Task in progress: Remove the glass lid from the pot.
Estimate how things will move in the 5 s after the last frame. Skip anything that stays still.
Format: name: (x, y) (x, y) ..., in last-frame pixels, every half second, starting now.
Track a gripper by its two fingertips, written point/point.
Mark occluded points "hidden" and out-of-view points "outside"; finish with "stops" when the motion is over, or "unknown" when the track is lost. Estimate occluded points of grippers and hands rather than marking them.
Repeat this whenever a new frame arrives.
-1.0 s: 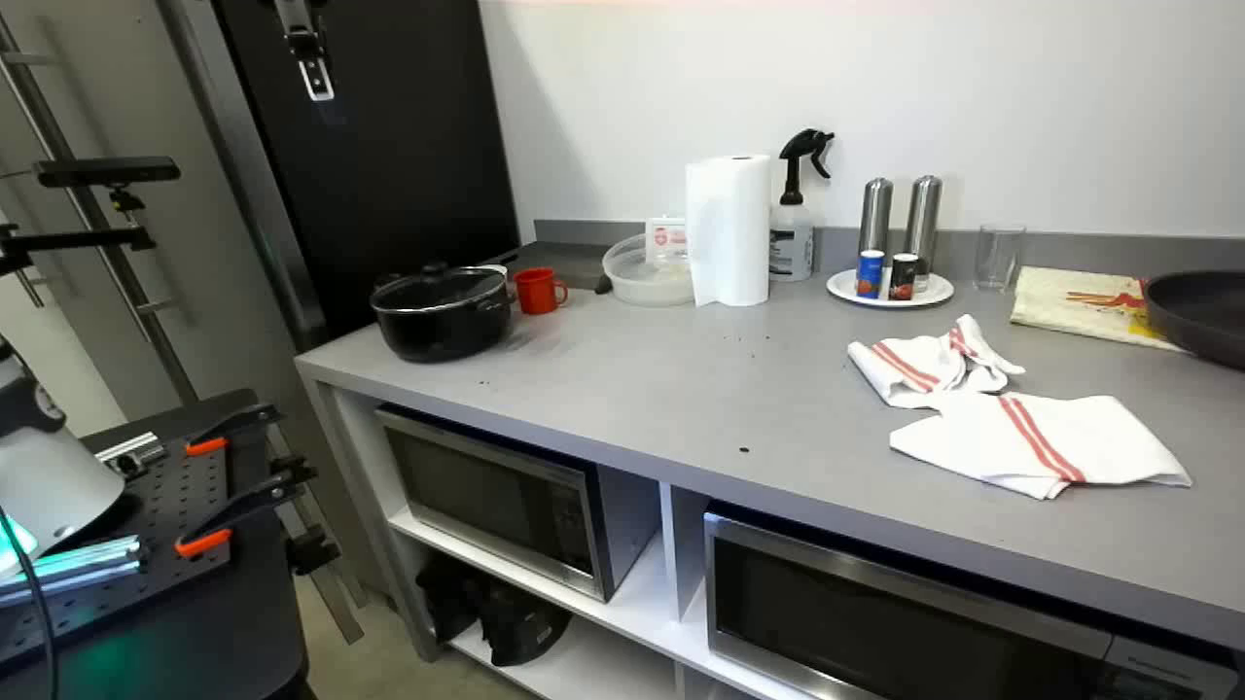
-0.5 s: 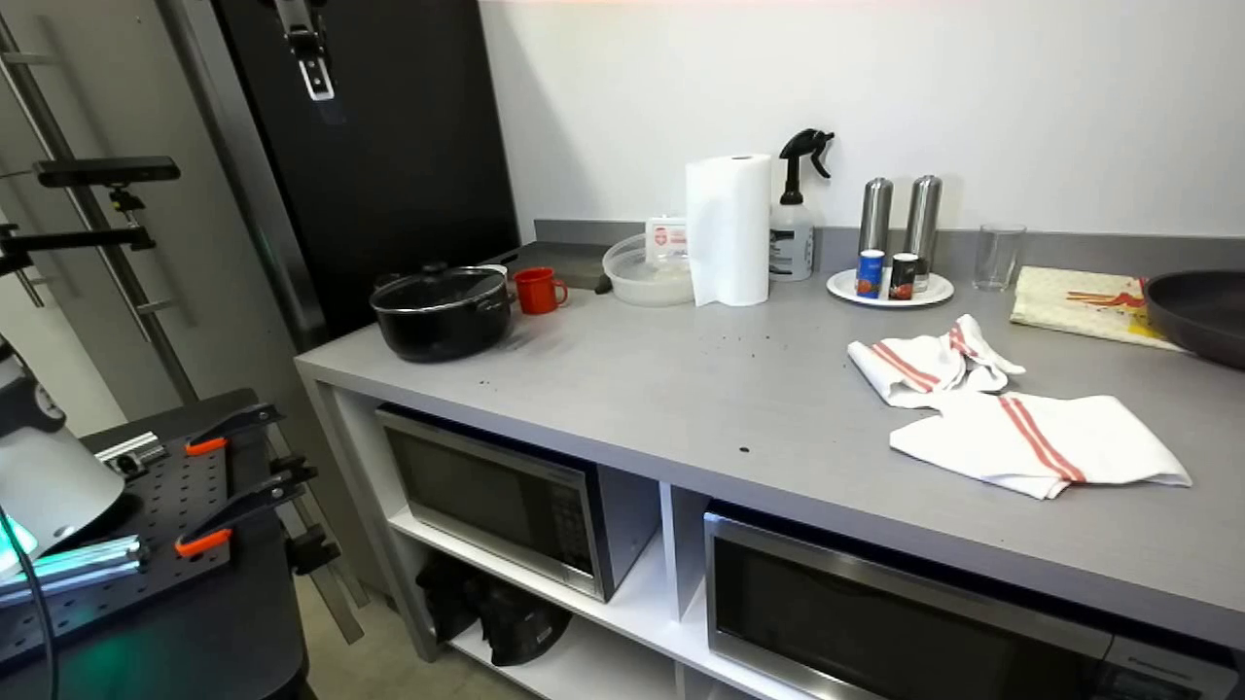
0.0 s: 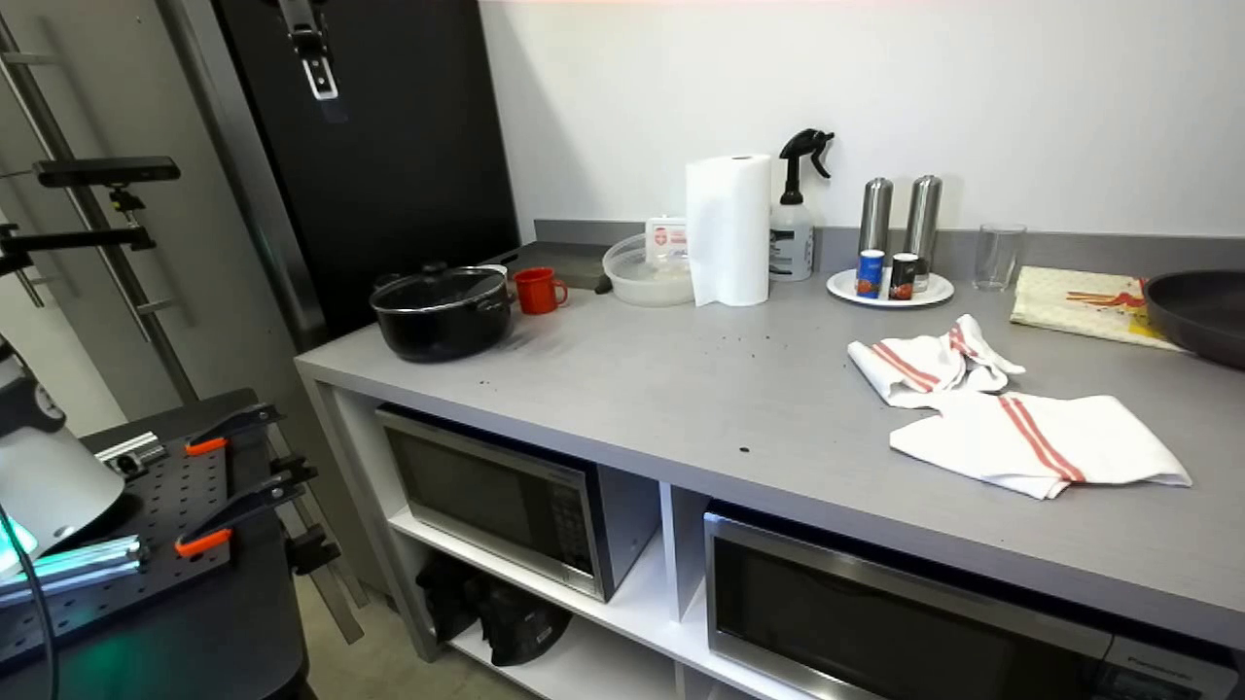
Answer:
gripper: (336, 100)/(345, 120) (381, 112)/(370, 128) (416, 150)/(387, 158) (437, 185)/(397, 190) (456, 218)/(412, 221) (459, 239)/(414, 241) (451, 255)/(405, 256) (446, 262)/(399, 263) (451, 265)/(405, 266) (446, 269)/(422, 269) (446, 269)/(421, 269)

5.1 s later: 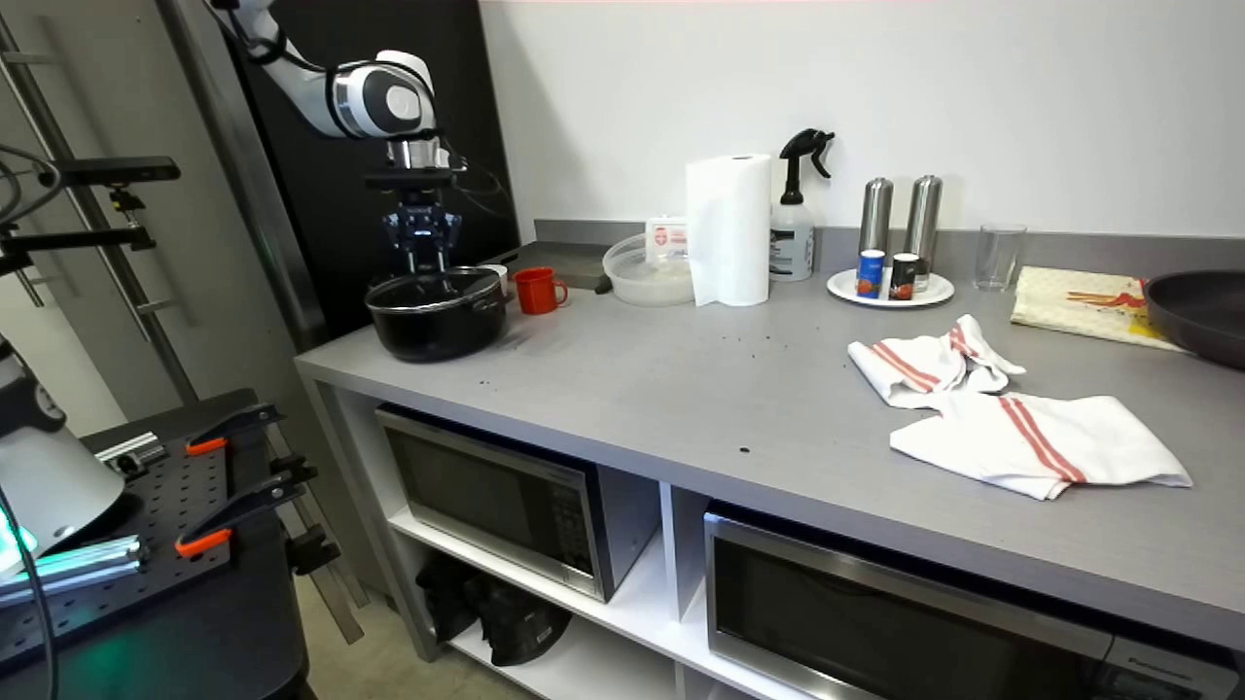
glass lid with black knob: (432, 290) (432, 262) (455, 242) (498, 238) (538, 242) (573, 274) (575, 327) (574, 362) stops
gripper: (445, 268)/(420, 268) (439, 242)/(414, 243) (465, 219)/(440, 221) (509, 214)/(483, 216) (548, 219)/(522, 219) (581, 249)/(556, 245) (587, 313)/(564, 306) (580, 347)/(558, 340) (586, 355)/(565, 348) (595, 349)/(563, 339) (603, 326)/(563, 316)

